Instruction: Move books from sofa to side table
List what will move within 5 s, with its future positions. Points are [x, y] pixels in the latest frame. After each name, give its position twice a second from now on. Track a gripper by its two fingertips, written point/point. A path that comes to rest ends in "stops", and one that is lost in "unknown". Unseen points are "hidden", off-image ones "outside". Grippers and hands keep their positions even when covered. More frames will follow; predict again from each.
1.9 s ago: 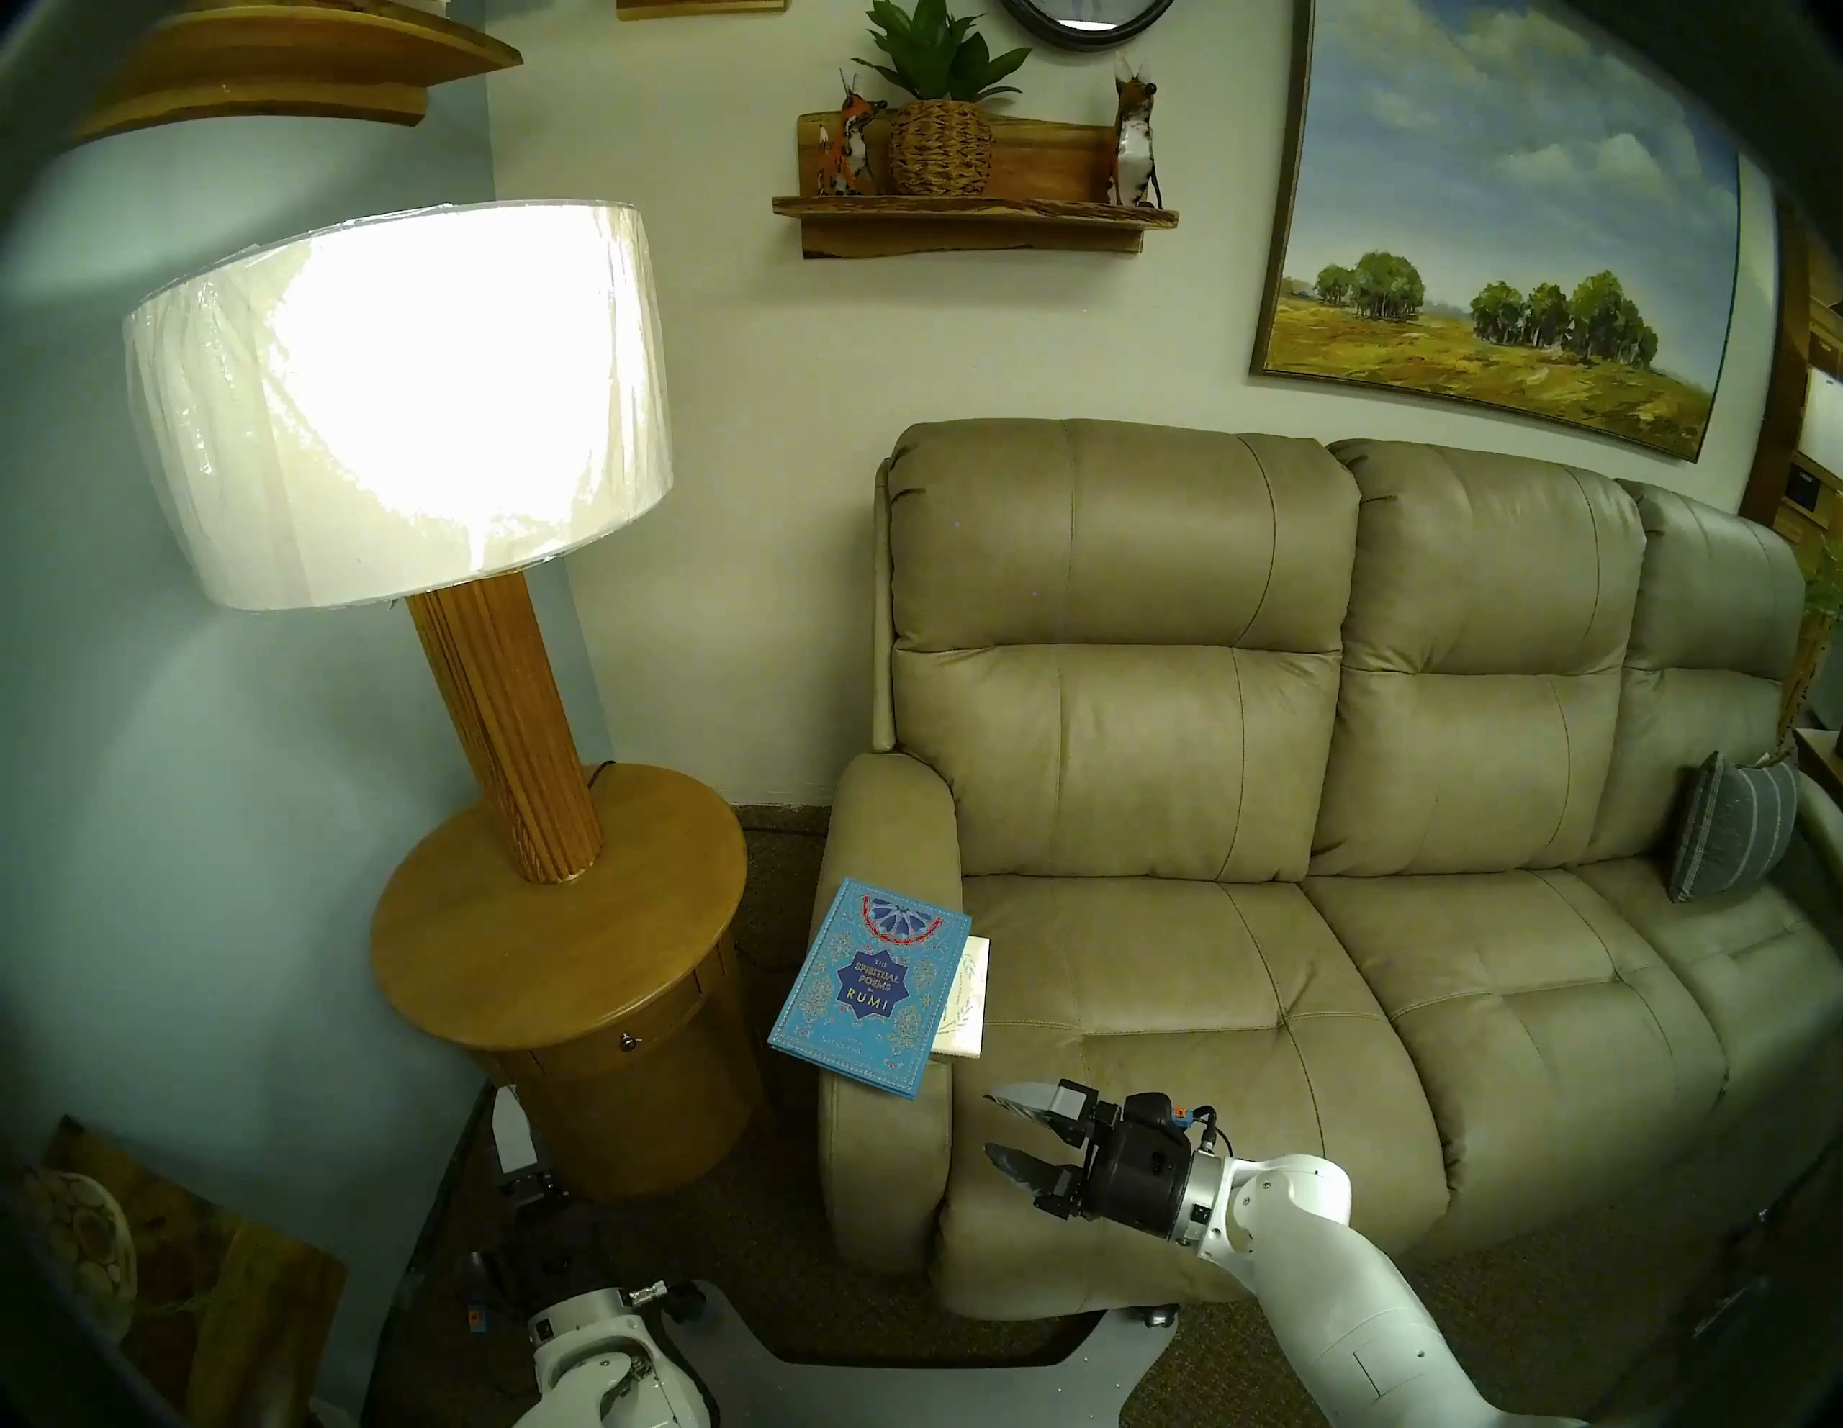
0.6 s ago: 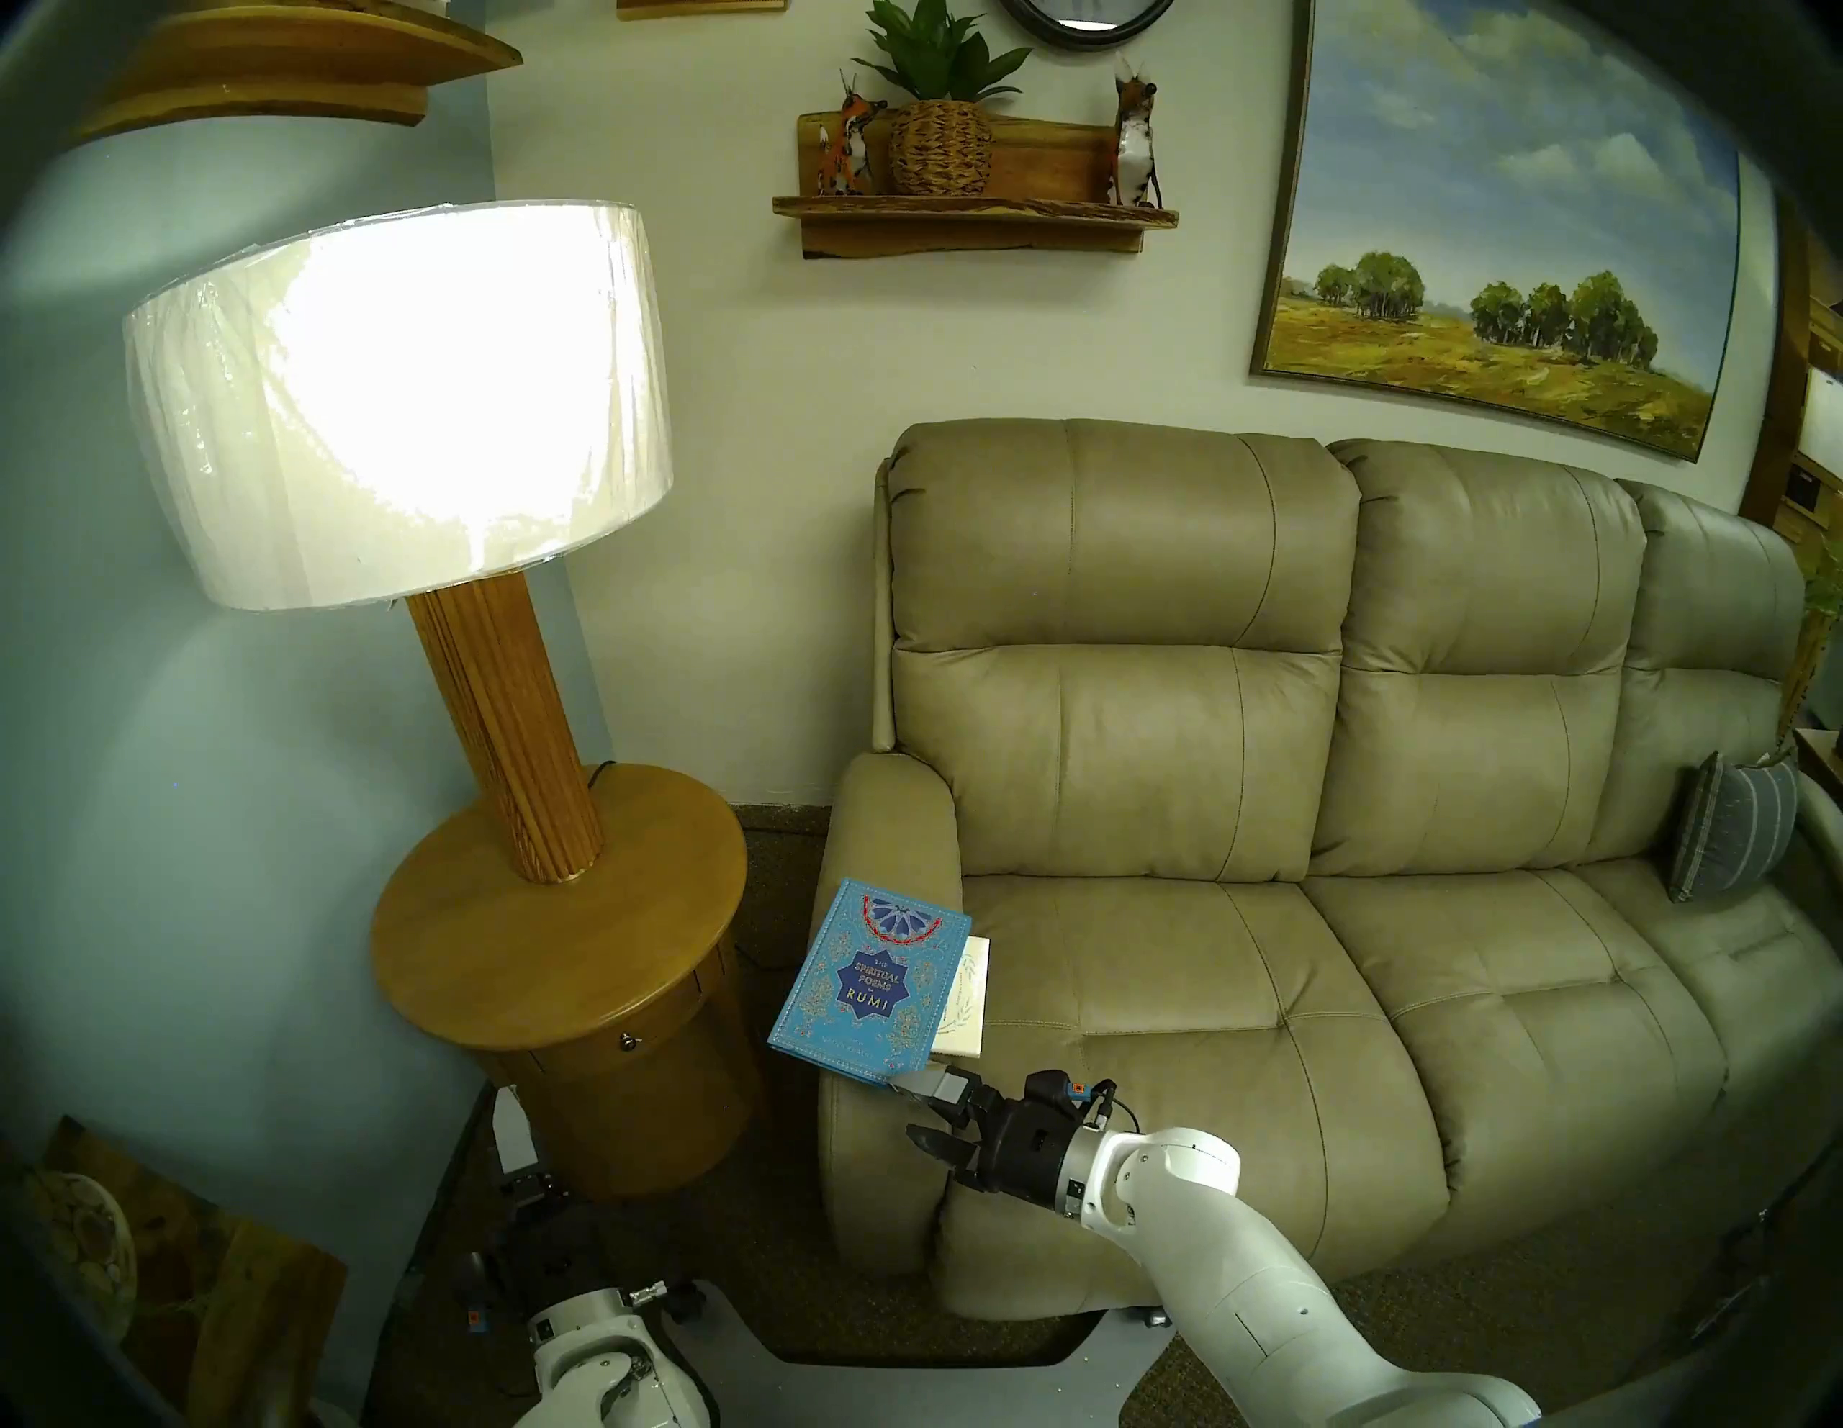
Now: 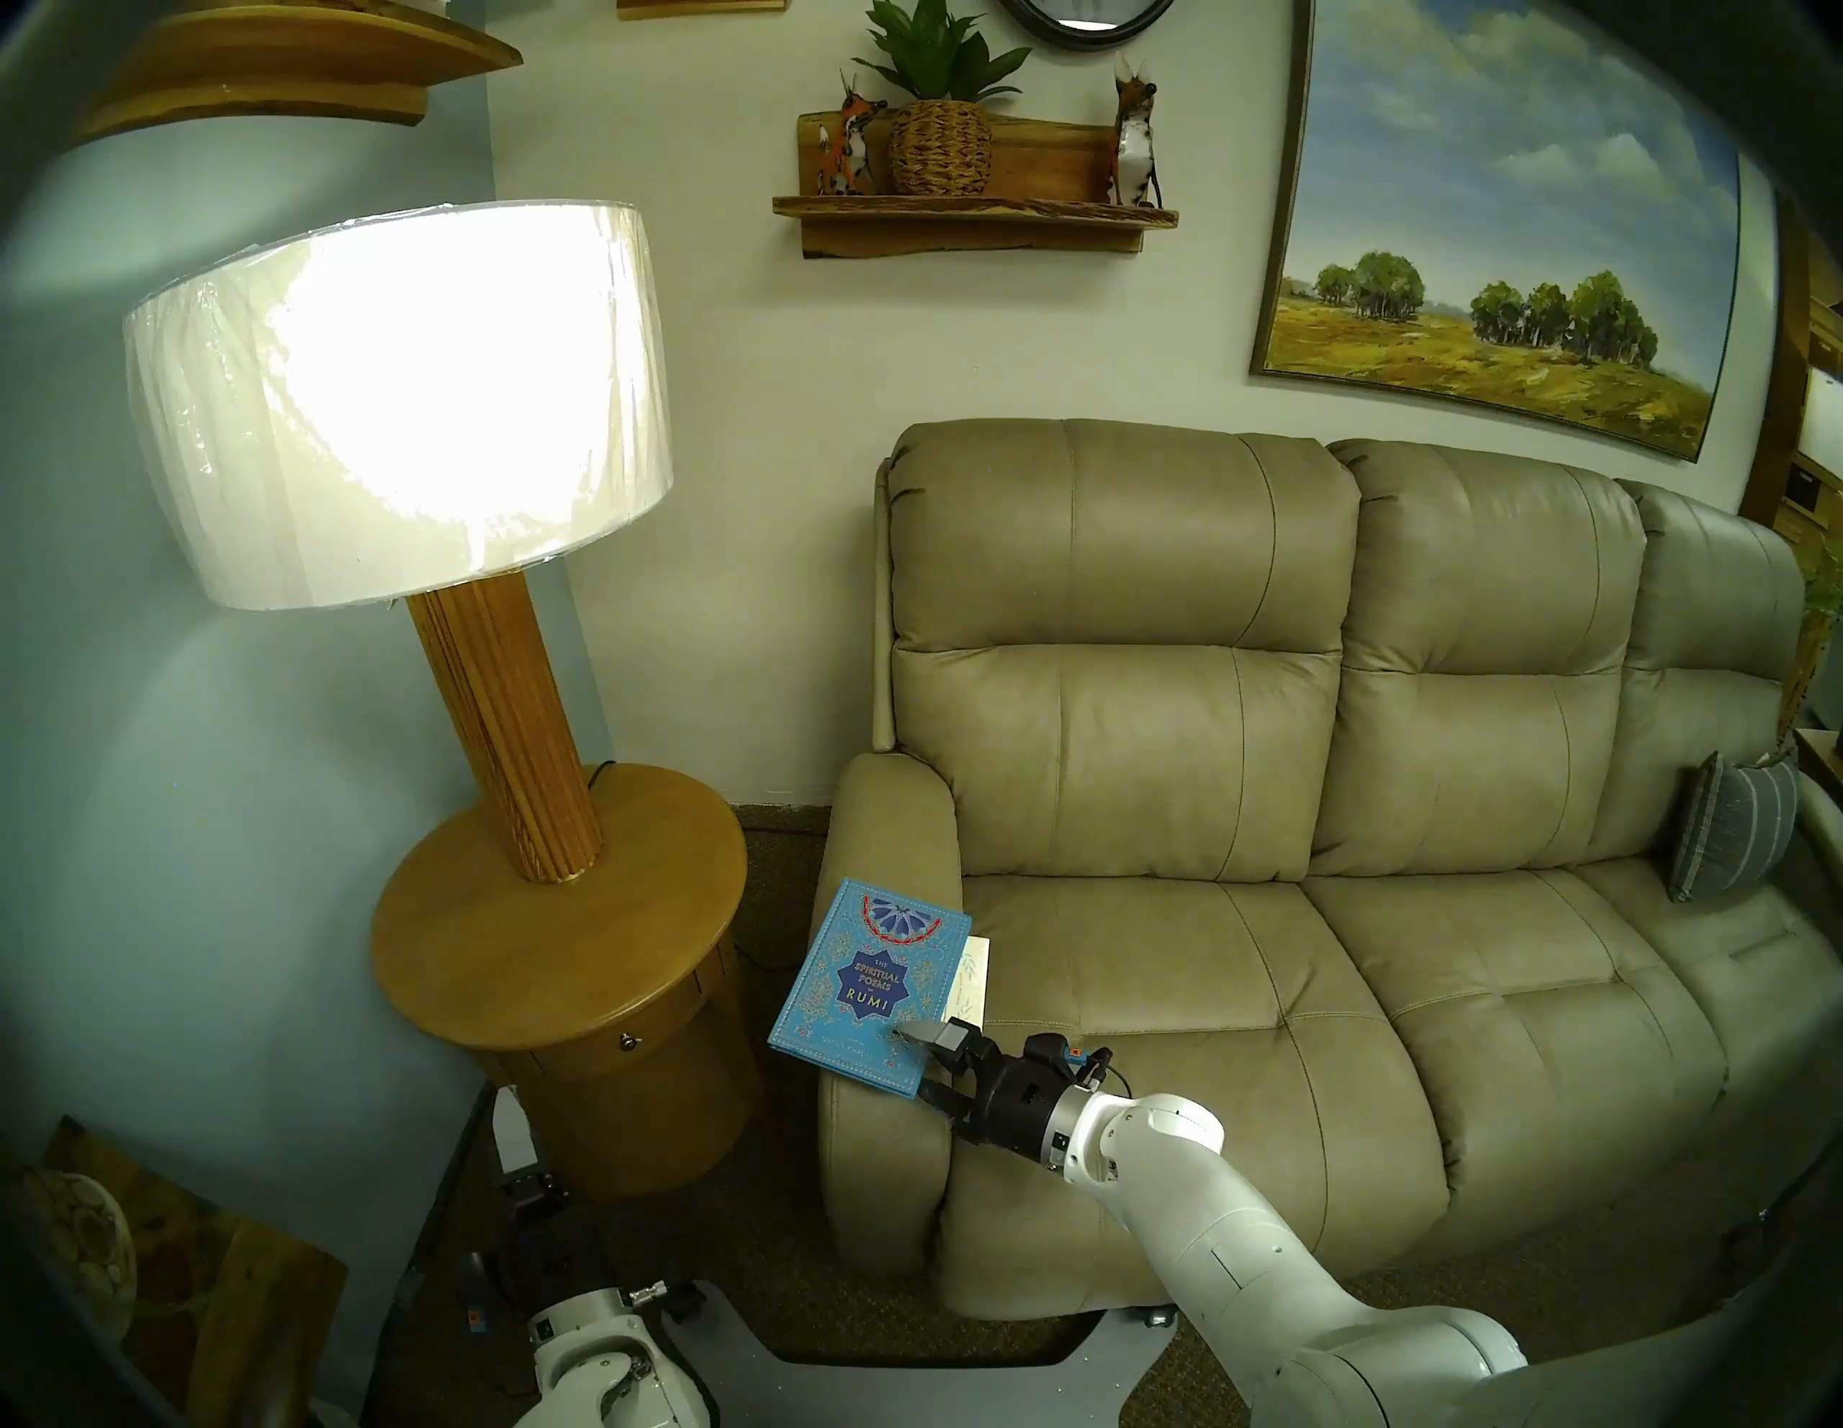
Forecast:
blue Rumi book: [872, 985] [870, 985] [866, 979] [831, 983] [791, 998] [760, 1017] [729, 1035] [709, 1038] [686, 1034] [617, 1002] [609, 1004]
robot's left gripper: [522, 1129]/[503, 1091] [522, 1129]/[503, 1091] [522, 1129]/[503, 1091] [537, 1134]/[510, 1099] [591, 1125]/[559, 1092] [629, 1093]/[595, 1060] [637, 1072]/[612, 1049] [654, 1066]/[628, 1042] [602, 1058]/[587, 1046] [546, 1034]/[531, 1018] [532, 1046]/[515, 1030]
robot's right gripper: [911, 1077]/[896, 1030] [894, 1049]/[884, 1005] [881, 1030]/[879, 1023] [864, 1036]/[862, 1030] [778, 1058]/[776, 1054] [752, 1103]/[749, 1099] [751, 1105]/[748, 1101] [750, 1102]/[747, 1098] [762, 1100]/[758, 1091] [865, 1104]/[856, 1070] [899, 1122]/[895, 1089]

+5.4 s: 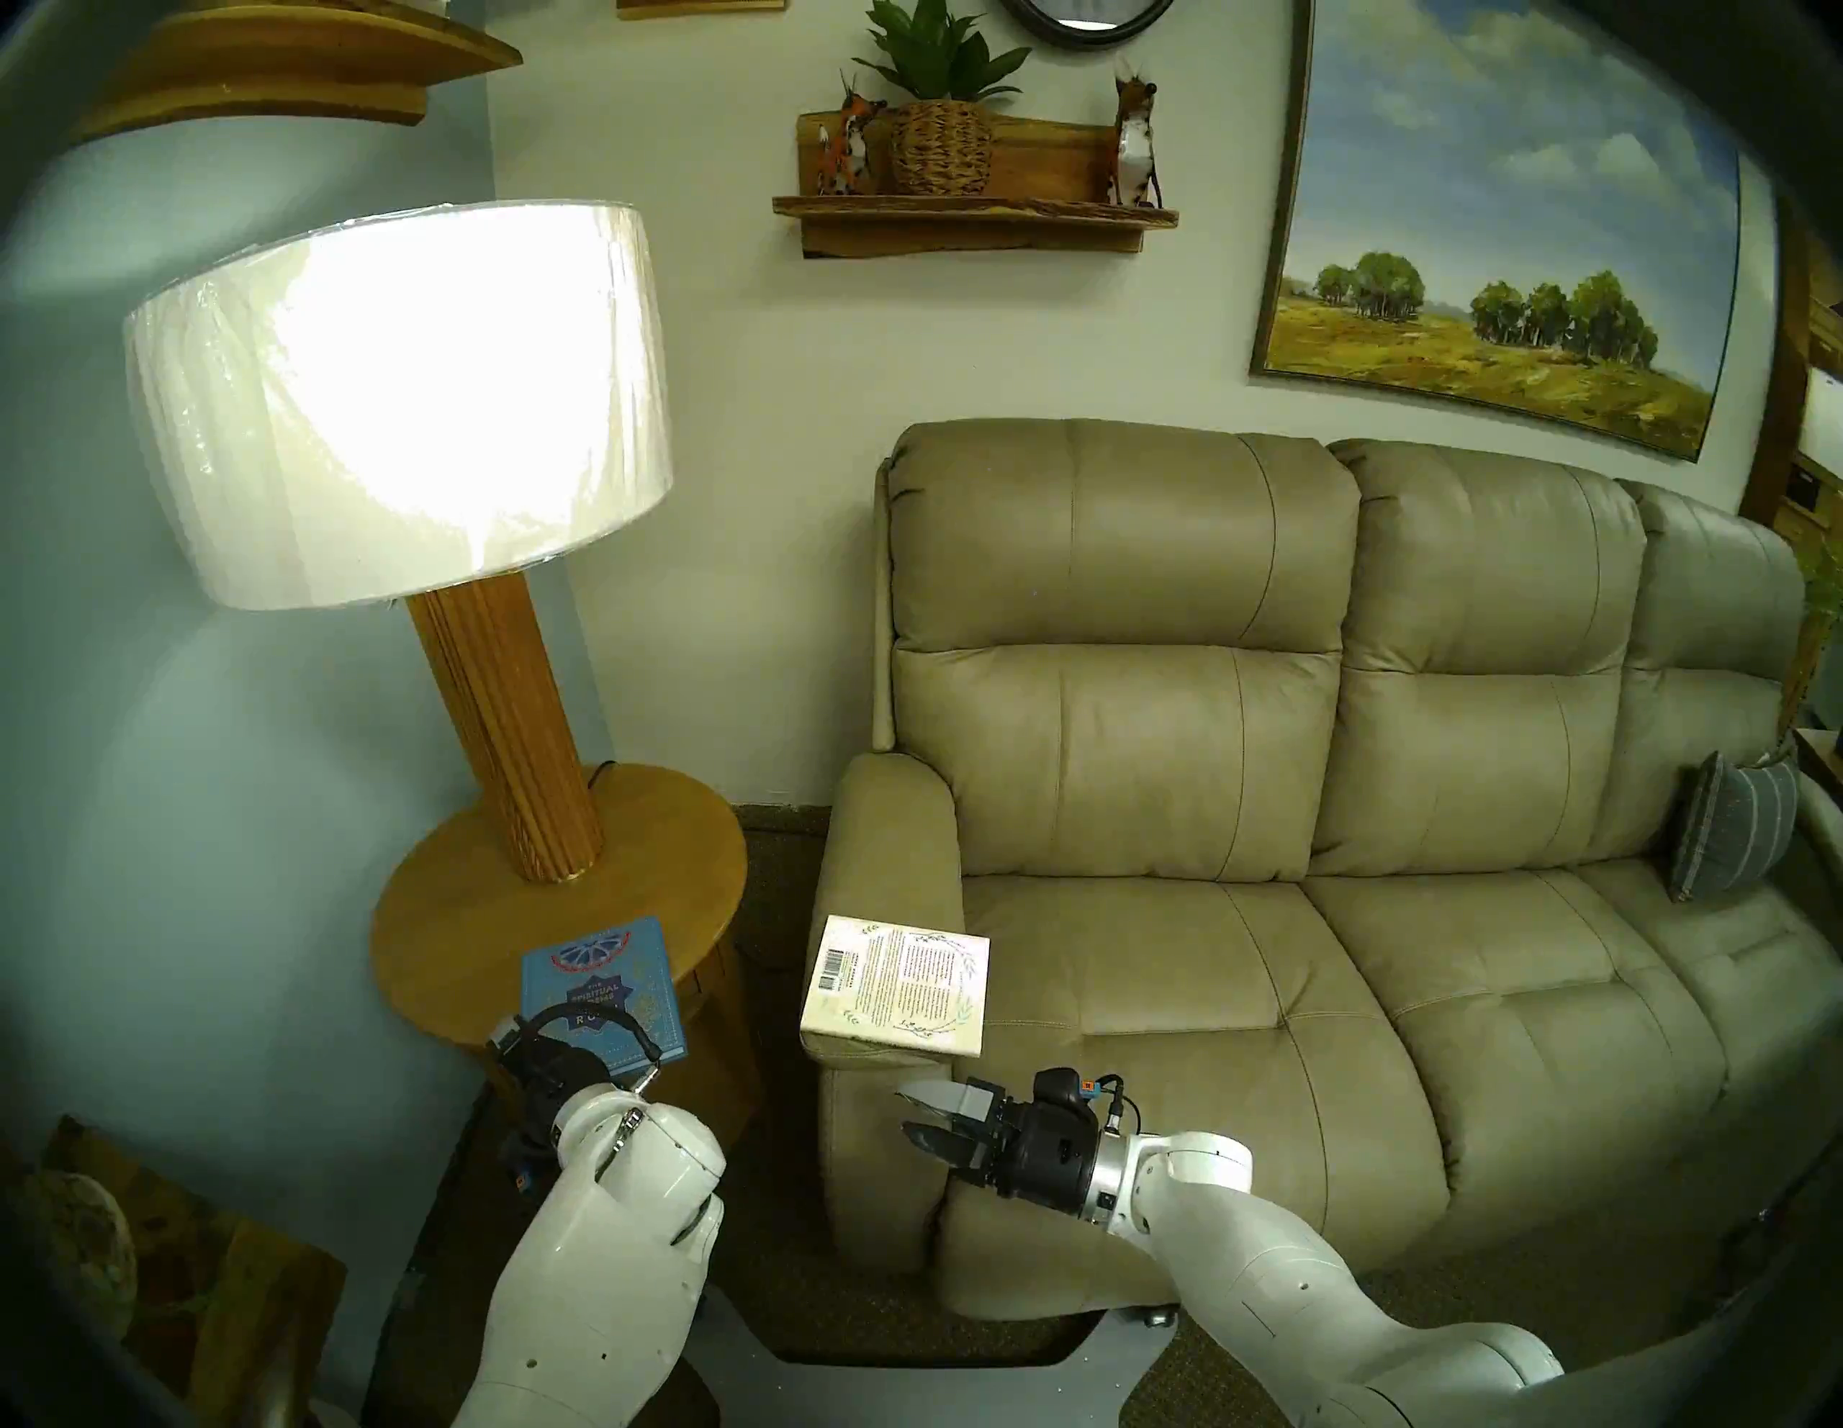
robot's left gripper: [548, 1068]/[506, 1031] [562, 1122]/[510, 1078] [567, 1076]/[514, 1034] [567, 1053]/[514, 1011] [575, 1066]/[521, 1025] [585, 1077]/[531, 1036] [613, 1107]/[568, 1060] [606, 1135]/[573, 1090] [584, 1147]/[554, 1104] [573, 1139]/[540, 1101] [572, 1139]/[537, 1101]
robot's right gripper: [903, 1124]/[898, 1091] [906, 1120]/[902, 1086] [906, 1121]/[901, 1087] [908, 1120]/[902, 1086] [908, 1120]/[903, 1086] [908, 1120]/[903, 1086] [925, 1116]/[918, 1081] [970, 1100]/[952, 1065] [959, 1052]/[936, 1017] stops

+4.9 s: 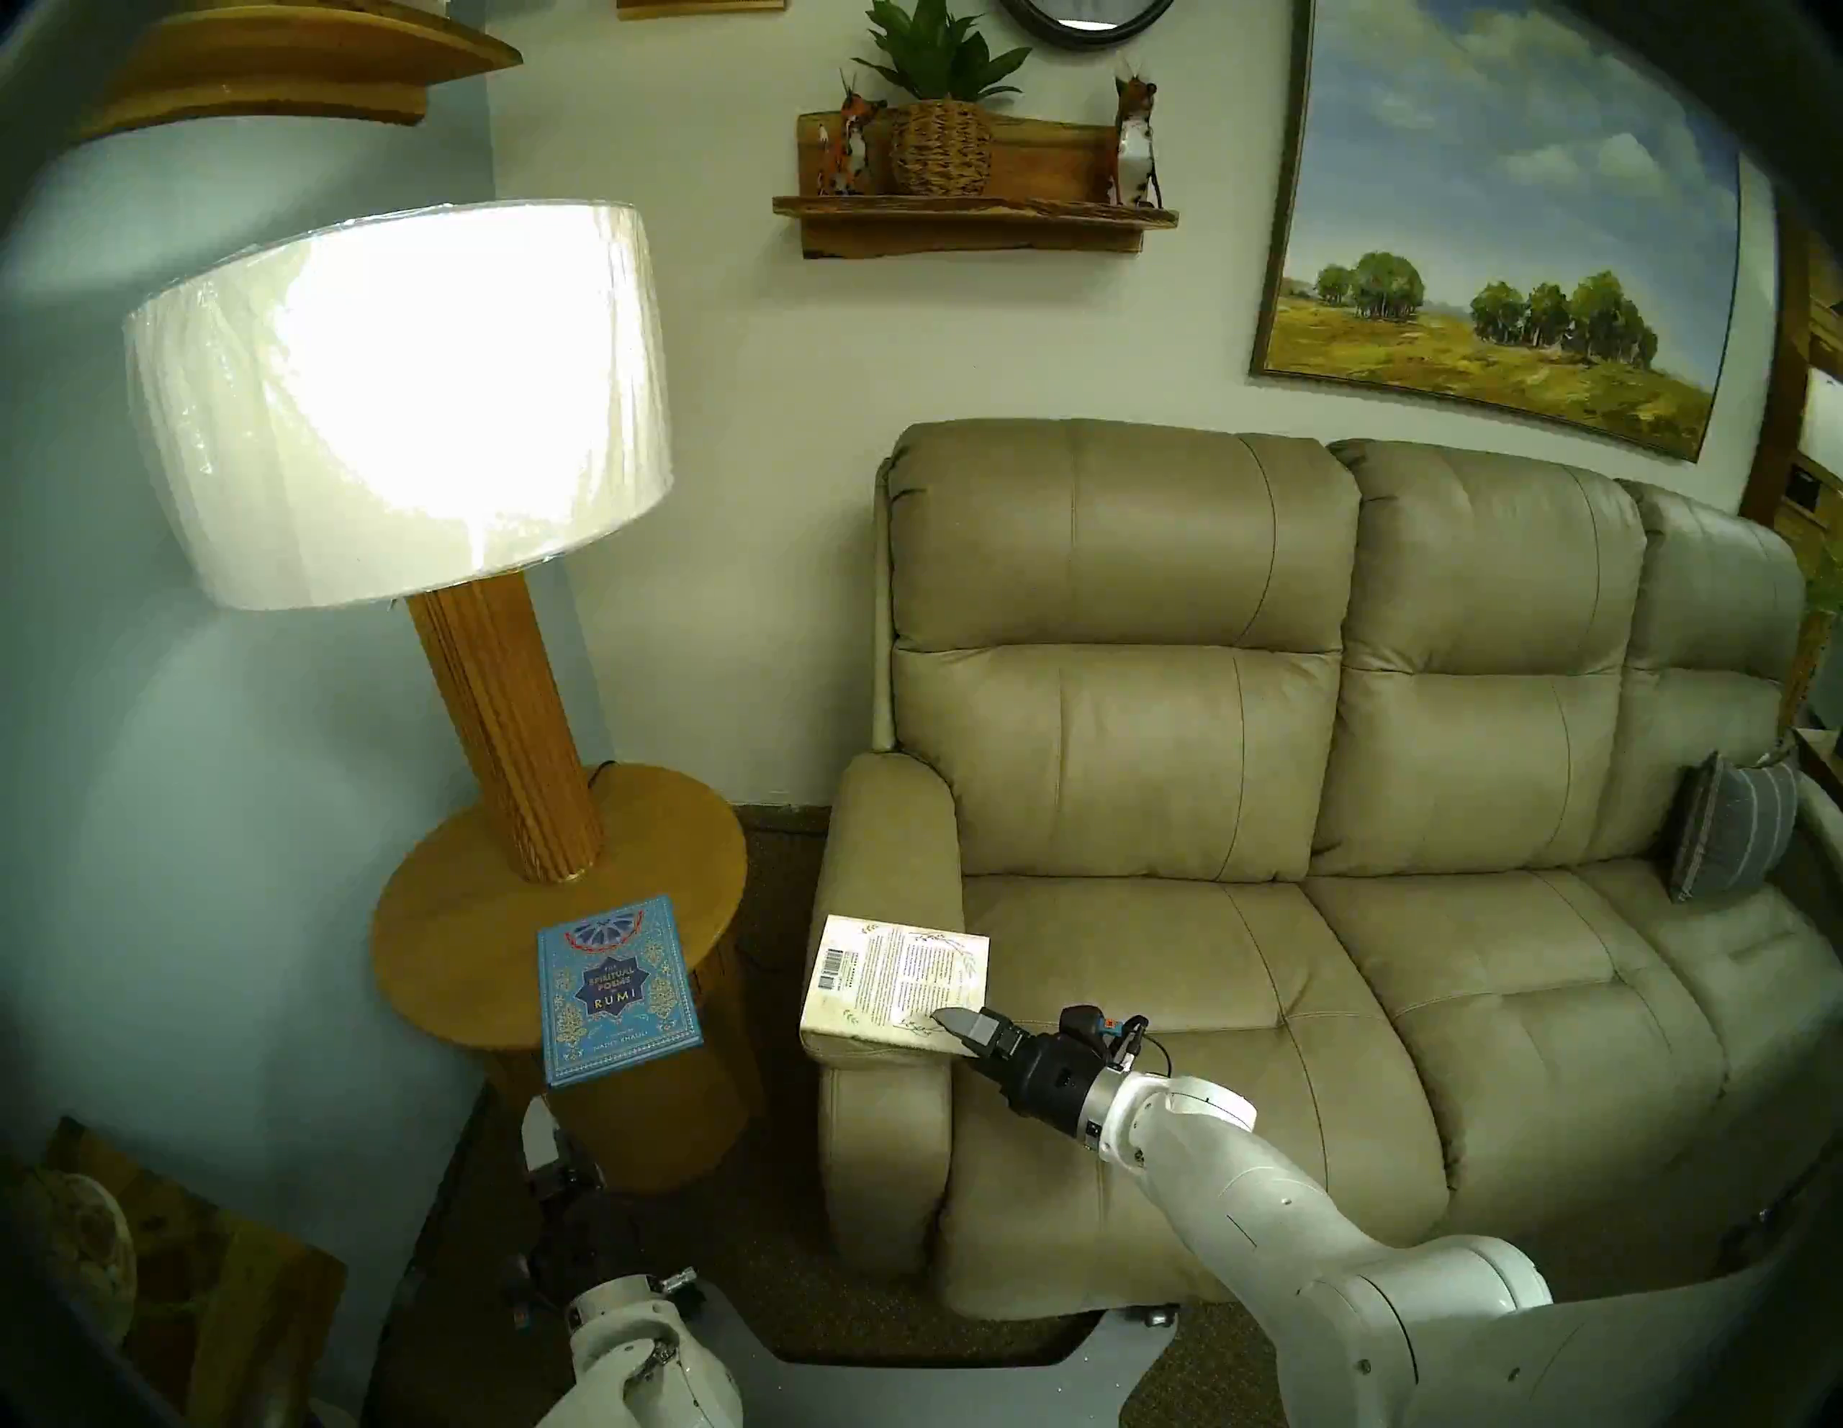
cream paperback book: [896, 985] [896, 979] [887, 973] [879, 967] [834, 971] [783, 998] [740, 1022] [683, 995] [625, 967] [615, 967] [610, 970]
robot's left gripper: [572, 1138]/[537, 1100] [575, 1141]/[540, 1103] [572, 1140]/[536, 1102] [570, 1140]/[534, 1101] [601, 1136]/[566, 1099] [675, 1112]/[644, 1074] [695, 1092]/[670, 1053] [637, 1030]/[630, 1022] [550, 1008]/[540, 998] [532, 1001]/[521, 991] [547, 1014]/[536, 1003]
robot's right gripper: [957, 1044]/[933, 1014] [959, 1018]/[942, 986] [958, 1029]/[942, 993] [947, 1013]/[943, 1005] [907, 1002]/[907, 997] [845, 1040]/[845, 1036] [833, 1075]/[832, 1071] [837, 1081]/[836, 1077] [903, 1093]/[900, 1059] [928, 1106]/[927, 1071] [928, 1103]/[928, 1069]

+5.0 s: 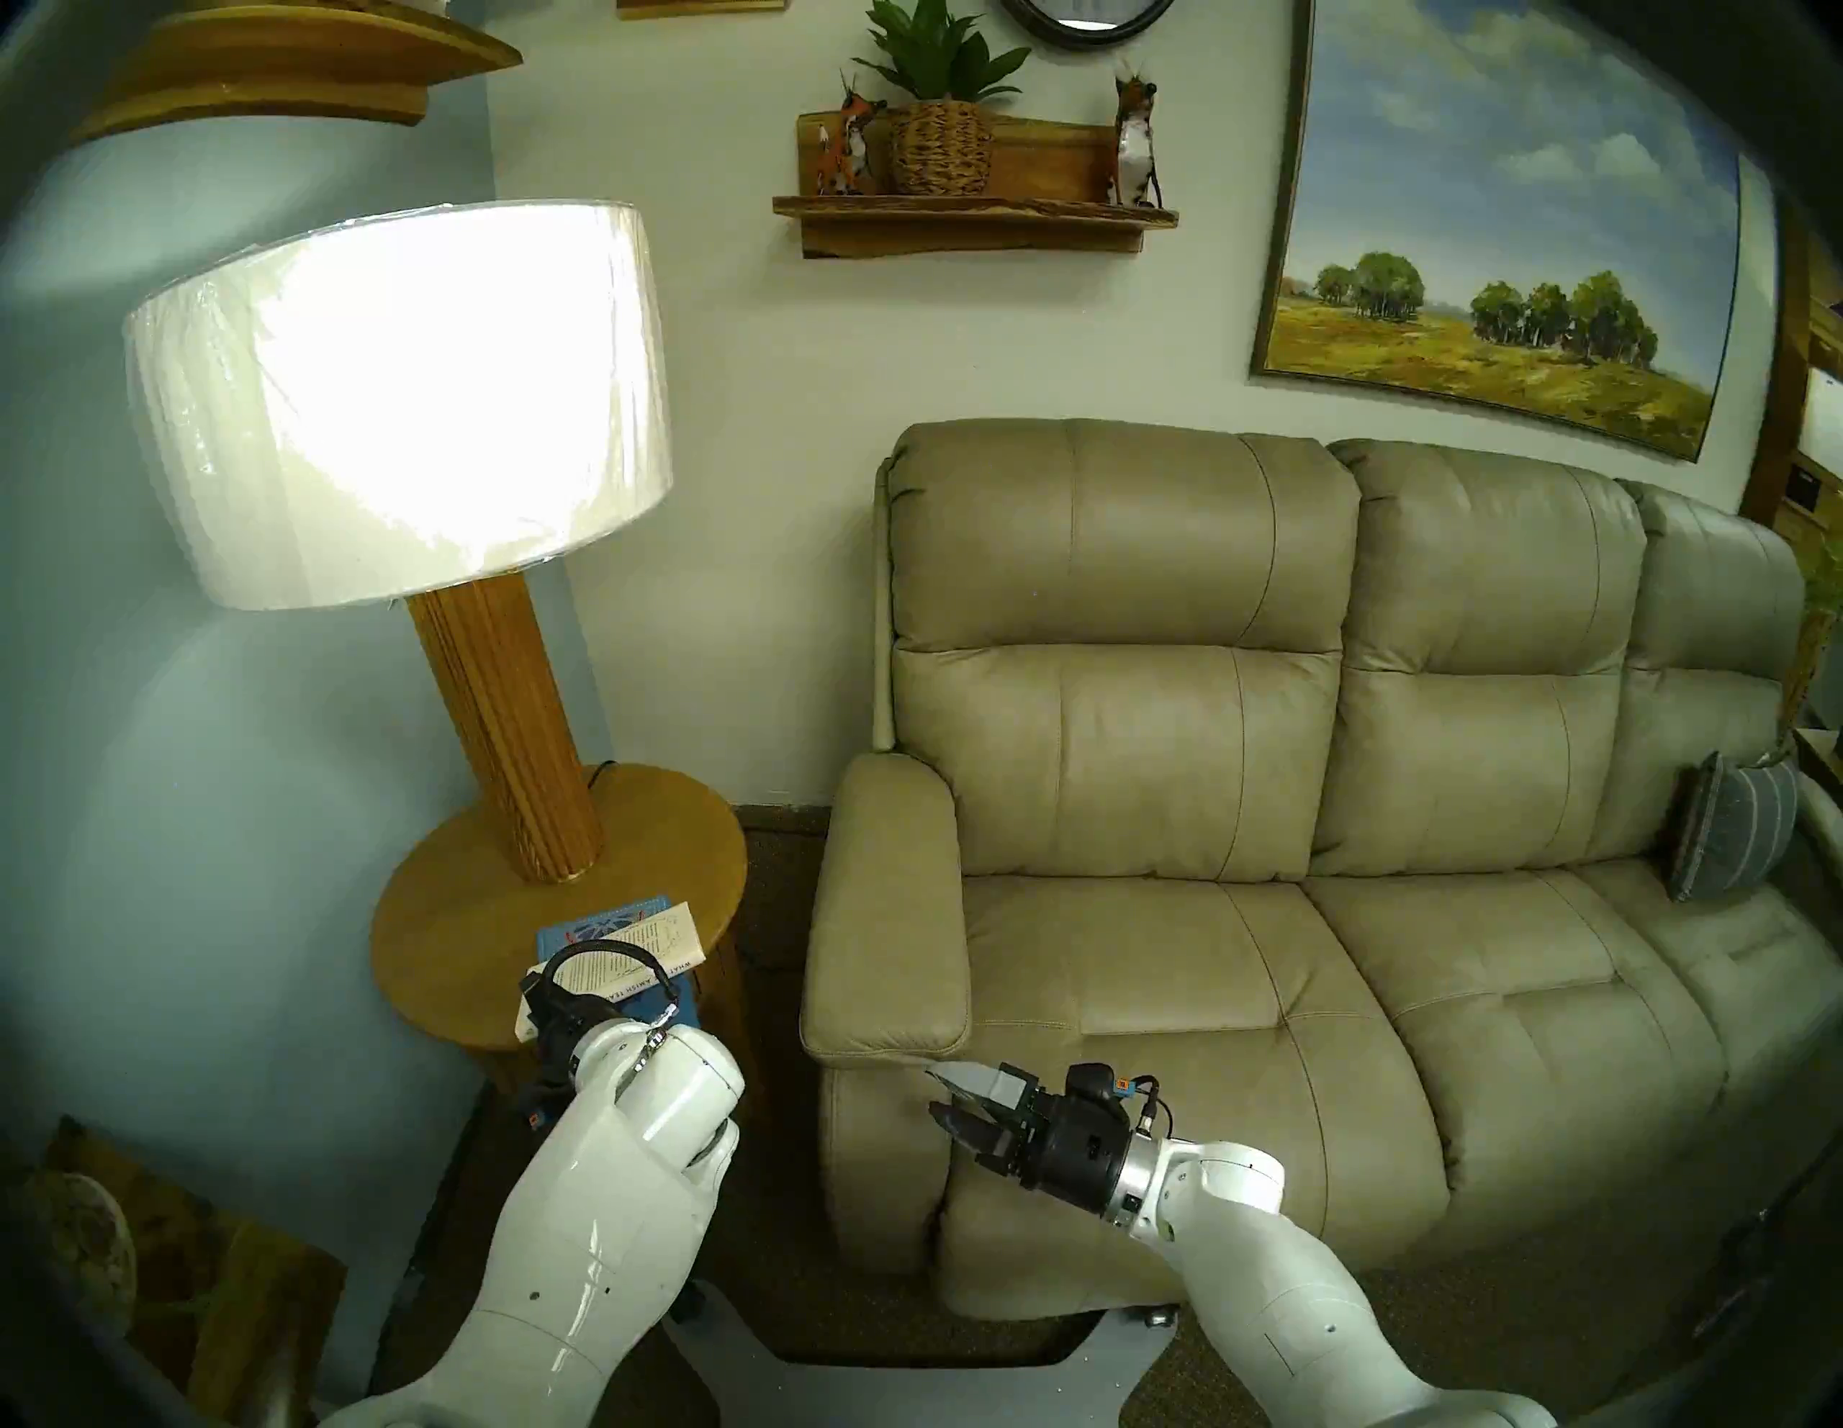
cream paperback book: [610, 970] [625, 962] [631, 954] [619, 964] [607, 984] [607, 999] stops
robot's left gripper: [547, 1014]/[536, 1003] [551, 994]/[537, 980] [579, 1002]/[519, 958] [564, 1013]/[499, 972] [540, 1047]/[471, 1006] [567, 1060]/[498, 1018] [589, 1079]/[520, 1038] [593, 1101]/[524, 1061] [573, 1093]/[505, 1054] [577, 1110]/[509, 1068] [583, 1125]/[519, 1080]

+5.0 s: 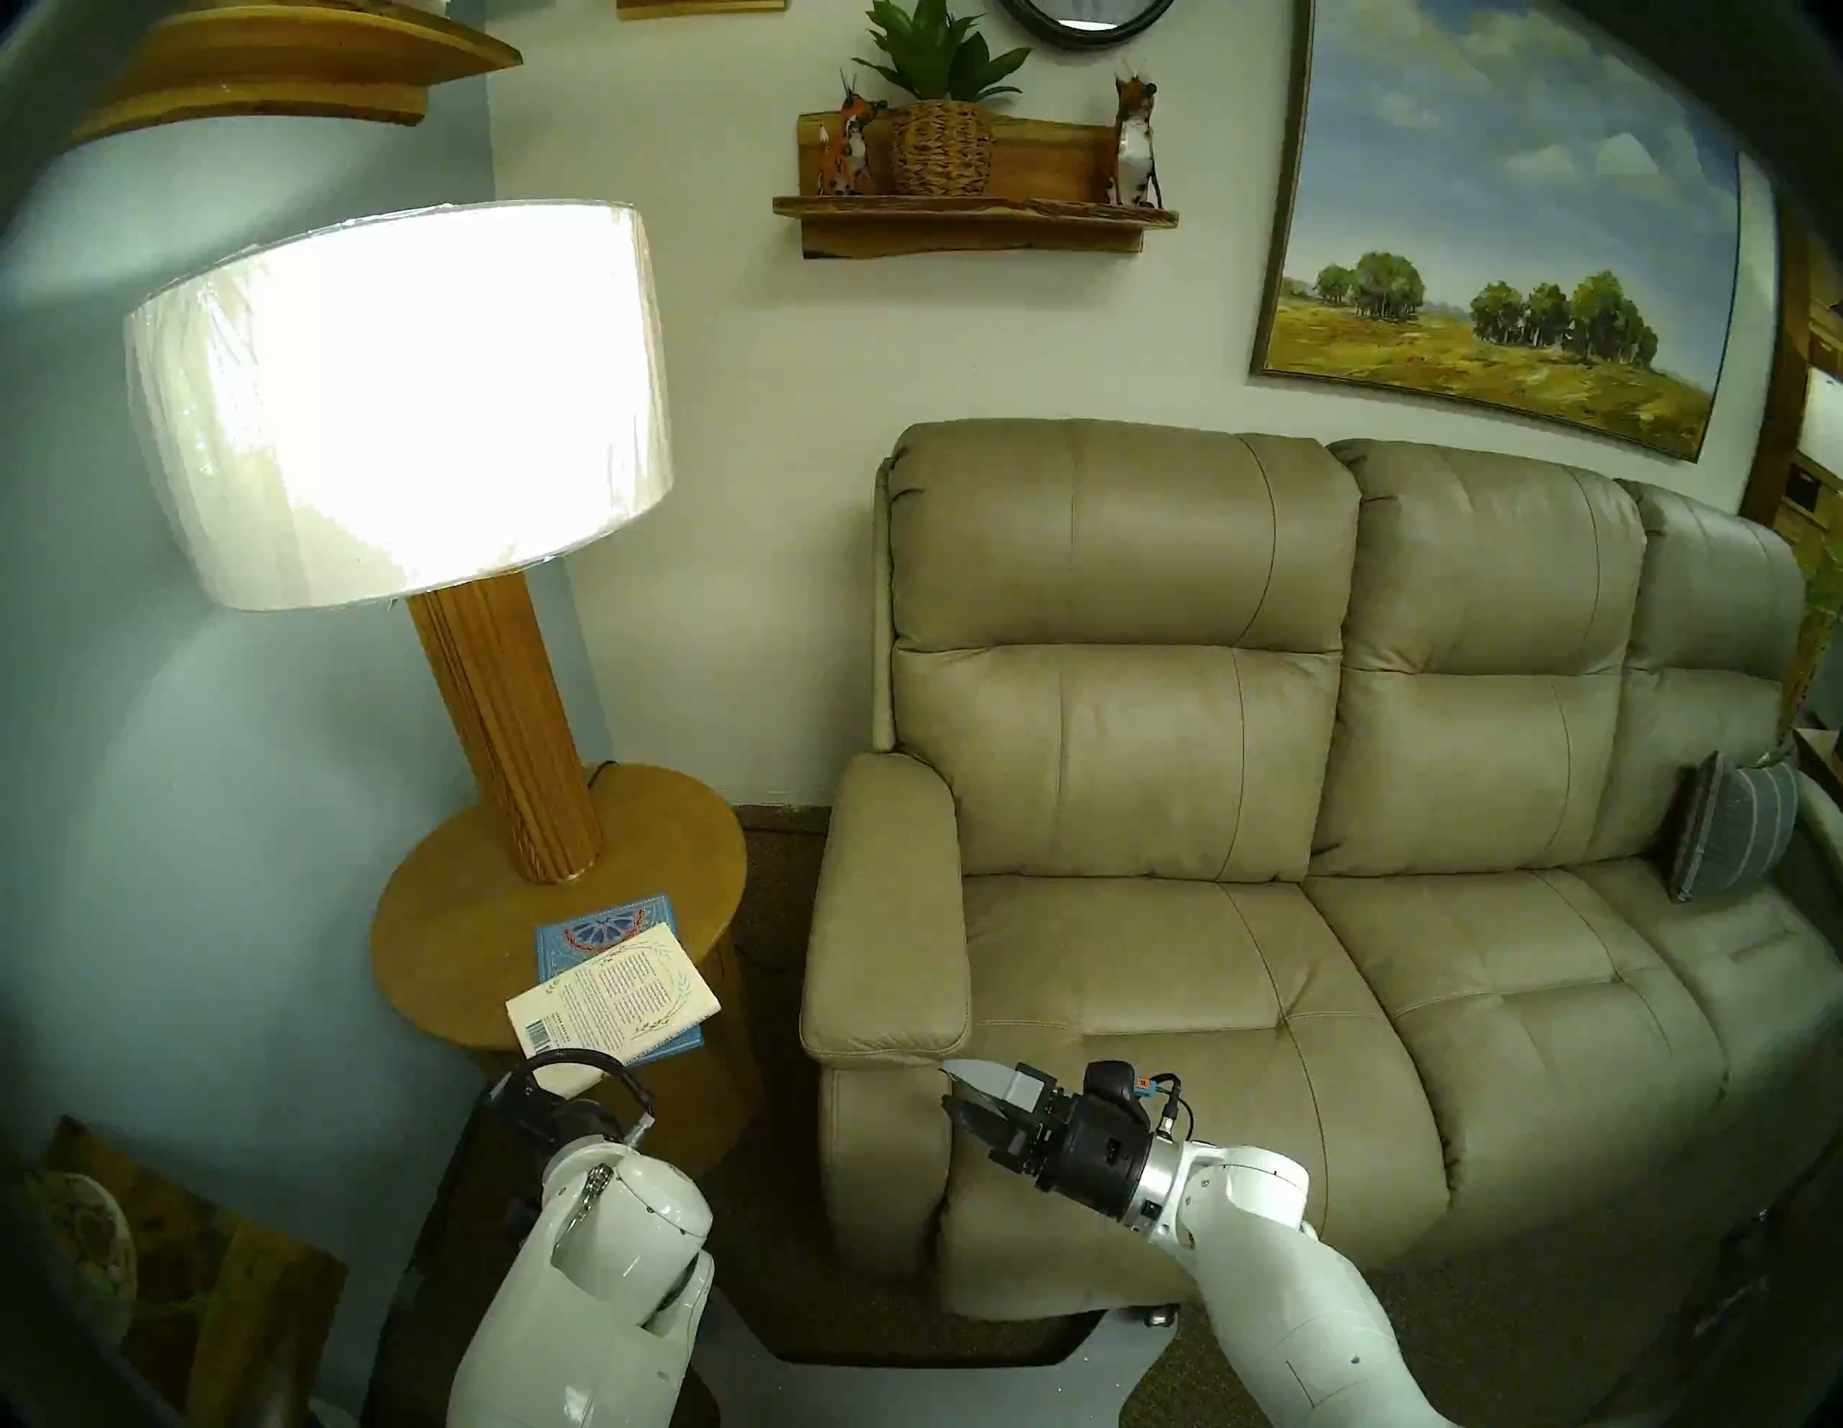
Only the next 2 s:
robot's left gripper: [583, 1125]/[519, 1080] [621, 1098]/[566, 1049] [604, 1099]/[568, 1048] [601, 1147]/[571, 1102] [596, 1152]/[563, 1116]
robot's right gripper: [941, 1098]/[942, 1066] [942, 1097]/[942, 1065] [945, 1116]/[943, 1074] [934, 1125]/[925, 1081] [935, 1166]/[920, 1124]

